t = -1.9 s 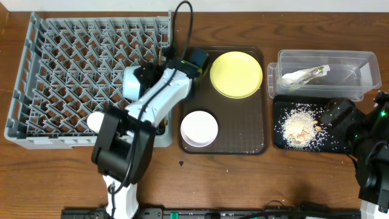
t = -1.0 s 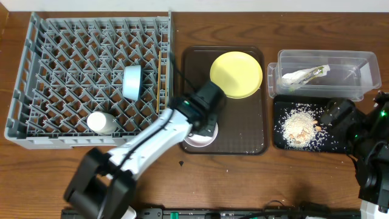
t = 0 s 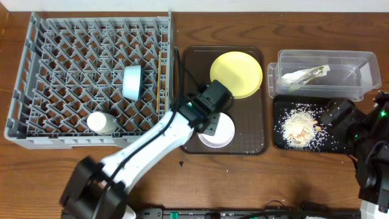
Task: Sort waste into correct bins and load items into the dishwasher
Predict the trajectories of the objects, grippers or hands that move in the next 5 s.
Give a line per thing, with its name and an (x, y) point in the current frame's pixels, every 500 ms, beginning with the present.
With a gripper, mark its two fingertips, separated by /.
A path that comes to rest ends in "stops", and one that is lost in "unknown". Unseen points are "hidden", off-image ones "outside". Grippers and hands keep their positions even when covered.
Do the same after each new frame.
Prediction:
pale pink bowl: (217, 130) (219, 131) (221, 131) (181, 114) (91, 63) (67, 73) (83, 74) (92, 76) (102, 78) (107, 80) (107, 80)
robot's left gripper: (193, 119)/(208, 123) (203, 126)/(204, 126) (205, 129)/(207, 129) (179, 103)/(180, 103) (76, 64)/(77, 64) (58, 69)/(59, 69) (76, 67)/(78, 67) (85, 65)/(95, 69) (103, 64)/(122, 65) (195, 61)/(213, 64) (215, 81)/(230, 81)

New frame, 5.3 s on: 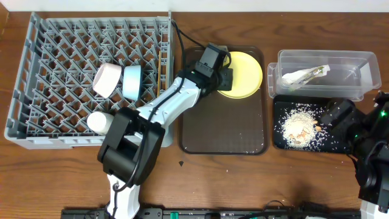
yellow plate: (236, 75) (232, 82) (226, 88) (221, 92) (229, 88) (230, 87) (218, 94) (167, 90) hidden hidden hidden
robot's left gripper: (218, 76)/(232, 77) (218, 96)/(230, 97) (208, 97)/(223, 99) (181, 89)/(209, 93) (159, 82)/(190, 80) (174, 85)/(201, 82) (202, 95)/(209, 96) (157, 94)/(160, 94) (69, 77)/(73, 77) (67, 72)/(71, 73) (64, 78)/(77, 79)
robot's right gripper: (332, 101)/(362, 122) (308, 101)/(334, 115) (247, 108)/(266, 111) (237, 102)/(248, 107) (252, 100)/(252, 100) (259, 83)/(259, 83) (243, 87)/(243, 87) (245, 89)/(253, 87) (248, 92)/(258, 90) (250, 91)/(261, 89) (250, 91)/(262, 89)

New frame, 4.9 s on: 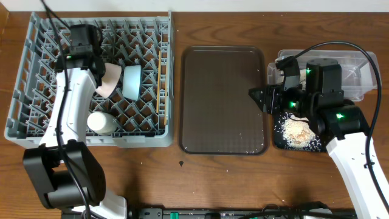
robot's left gripper: (68, 78)/(73, 79) (61, 76)/(84, 77) (78, 71)/(110, 72) (63, 107)/(107, 106) (58, 113)/(104, 112) (59, 113)/(104, 112) (59, 113)/(104, 112) (59, 113)/(104, 112) (59, 113)/(105, 112) (60, 113)/(104, 107) (81, 126)/(114, 117)
robot's right gripper: (250, 91)/(262, 89) (250, 91)/(262, 89) (250, 96)/(265, 94) (268, 113)/(299, 100) (272, 122)/(304, 110) (275, 115)/(309, 106) (278, 126)/(311, 120) (276, 128)/(308, 122) stops

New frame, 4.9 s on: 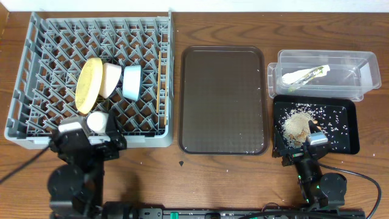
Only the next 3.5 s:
robot's left gripper: (76, 122)/(111, 113) (92, 128)/(121, 120) (97, 127)/(125, 120) stops

